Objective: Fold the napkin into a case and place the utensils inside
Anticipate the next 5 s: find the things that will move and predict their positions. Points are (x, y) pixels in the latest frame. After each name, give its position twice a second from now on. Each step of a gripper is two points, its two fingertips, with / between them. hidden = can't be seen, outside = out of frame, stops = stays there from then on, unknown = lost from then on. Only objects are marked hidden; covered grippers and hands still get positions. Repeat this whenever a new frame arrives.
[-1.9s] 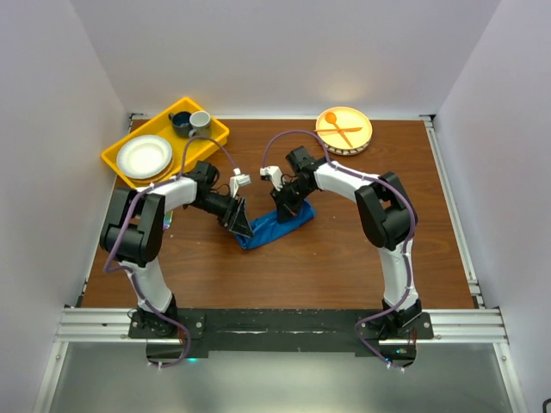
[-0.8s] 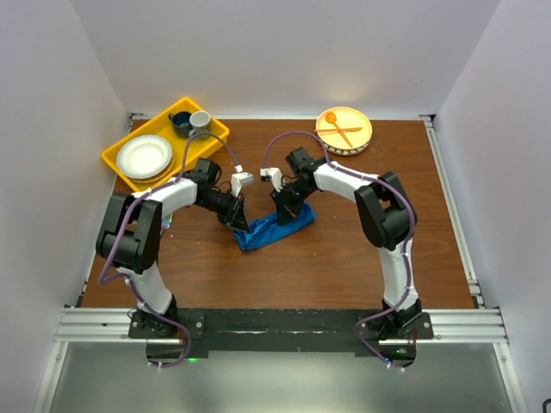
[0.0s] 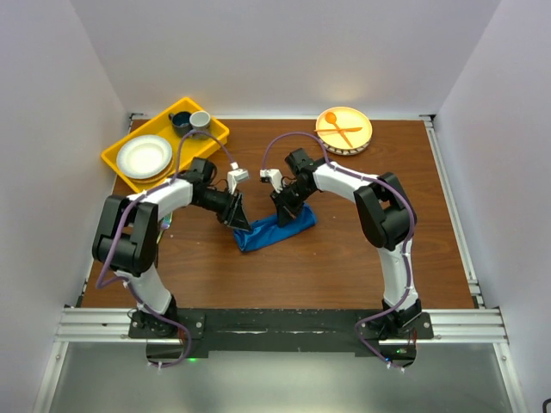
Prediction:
robot's left gripper: (249, 226)/(252, 228) (246, 217)/(247, 222) (251, 219)/(250, 225) (252, 226)/(251, 232) (251, 229)/(250, 234) (249, 231)/(248, 235) (249, 230)/(249, 230) (245, 214)/(245, 221) (228, 218)/(236, 236) (238, 218)/(245, 231) (240, 224)/(244, 232)

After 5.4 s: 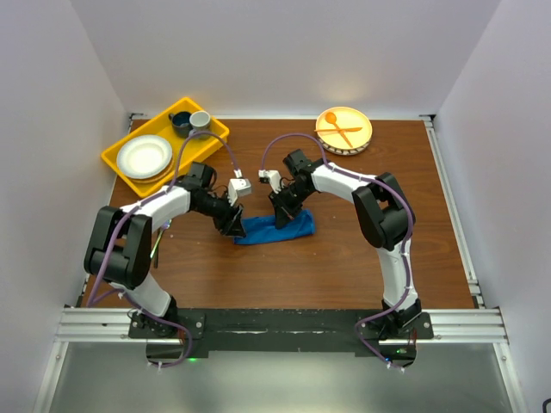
blue cloth napkin: (274, 227) (274, 227) (274, 228) (273, 230) (273, 231) (272, 232) (272, 232) (273, 233) (273, 235) stops
robot's left gripper: (243, 225)/(246, 234) (244, 229)/(244, 229) (244, 231)/(244, 231) (243, 233)/(243, 233) (240, 235)/(240, 235) (239, 234)/(239, 234) (240, 236)/(240, 236) (240, 237)/(240, 237) (240, 236)/(240, 237) (228, 204)/(234, 209) (237, 219)/(242, 225)
robot's right gripper: (277, 227)/(277, 227) (275, 229)/(276, 228) (265, 223)/(271, 208) (256, 228)/(259, 208) (254, 234)/(255, 218) (256, 237)/(256, 232) (252, 239)/(253, 229) (250, 240)/(251, 237) (251, 240)/(251, 240) (254, 244)/(254, 244) (254, 245)/(254, 245)

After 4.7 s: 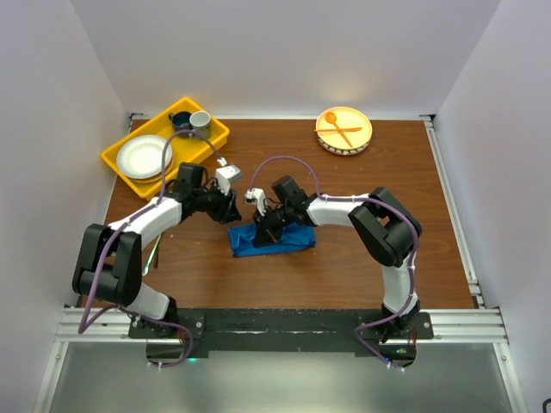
robot's left gripper: (236, 212)/(241, 217) (236, 221)/(242, 226) (234, 225)/(239, 229) (231, 220)/(234, 223) (238, 229)/(240, 233) (241, 237)/(242, 239) (240, 235)/(240, 235) (240, 226)/(240, 226) (228, 220)/(236, 231) (236, 232)/(240, 244) (241, 239)/(241, 240)

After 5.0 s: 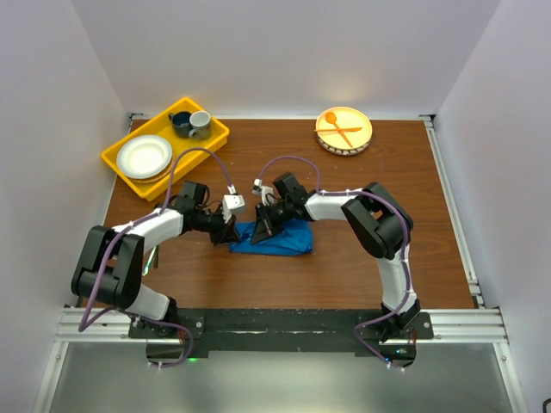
robot's left gripper: (241, 239)/(241, 239) (241, 239)/(241, 239) (241, 235)/(241, 235) (242, 234)/(242, 234) (234, 215)/(236, 218) (241, 224)/(243, 228) (238, 228)/(240, 231) (239, 226)/(239, 226) (241, 228)/(241, 228) stops
robot's right gripper: (251, 243)/(251, 243) (246, 241)/(251, 240) (242, 242)/(248, 240) (246, 241)/(246, 241) (248, 243)/(248, 243) (248, 243)/(248, 243) (247, 243)/(247, 243) (247, 243)/(247, 243) (245, 241)/(245, 241) (245, 238)/(245, 238) (246, 230)/(251, 231)

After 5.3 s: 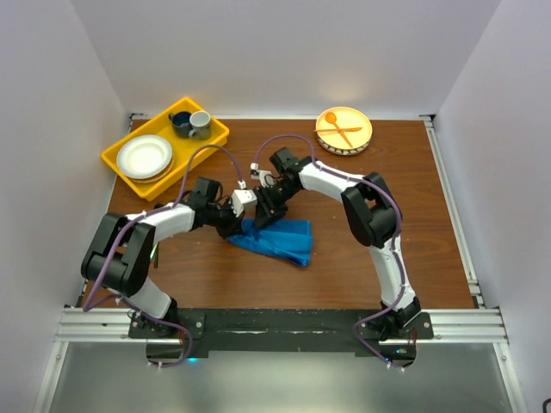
robot's right gripper: (255, 229)/(261, 228) (272, 239)/(278, 235) (267, 242)/(272, 238) (260, 245)/(266, 240) (268, 245)/(273, 234) (248, 257)/(249, 245) (238, 273)/(238, 261) (239, 262)/(240, 256) (246, 247)/(246, 247) (250, 237)/(250, 237) (243, 250)/(246, 240)

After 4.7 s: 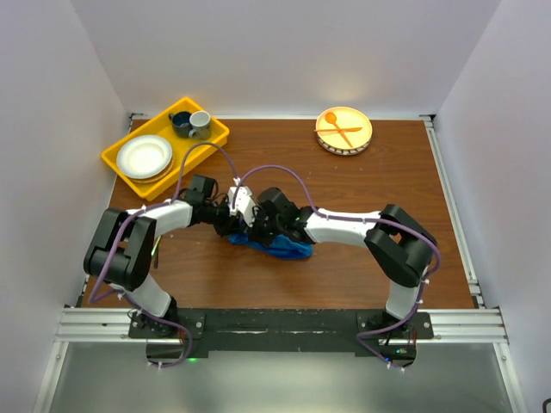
blue cloth napkin: (274, 238) (270, 238) (269, 238) (271, 238) (273, 237) (273, 236) (272, 233) (268, 228) (267, 227) stops
robot's right gripper: (249, 238)/(249, 238) (240, 259)/(241, 246) (238, 264)/(238, 251) (242, 248)/(242, 248) (245, 242)/(245, 242) (241, 241)/(241, 241) (250, 230)/(250, 230) (253, 229)/(253, 229) (253, 230)/(253, 230) (251, 234)/(251, 234) (253, 235)/(253, 235)

